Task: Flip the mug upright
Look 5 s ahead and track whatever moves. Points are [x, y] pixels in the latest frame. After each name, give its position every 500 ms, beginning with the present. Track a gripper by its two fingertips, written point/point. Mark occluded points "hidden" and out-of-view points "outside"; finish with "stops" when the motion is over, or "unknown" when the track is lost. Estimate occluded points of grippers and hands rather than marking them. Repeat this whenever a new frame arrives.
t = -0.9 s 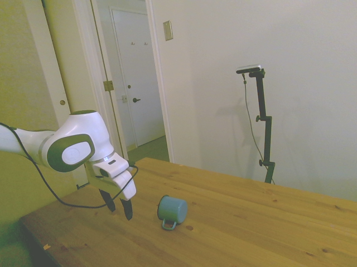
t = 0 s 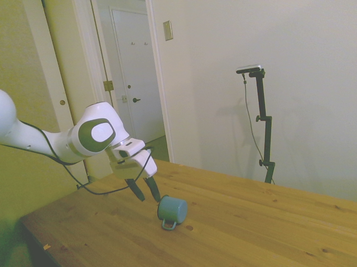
blue enamel mug: [172, 211] [172, 211] [172, 211] [172, 211] [172, 211] [172, 212] [173, 212] [176, 212] [173, 206] [172, 192] [177, 196]
gripper: [158, 200]/[144, 199] [163, 189]/[151, 193] [166, 190]/[157, 199] [172, 192]/[166, 204] [174, 194]/[169, 207] [174, 195]/[170, 206] [174, 199]/[171, 206] [173, 202]/[172, 203] [172, 192]/[172, 192] [173, 184]/[173, 184] [183, 189]/[183, 189]

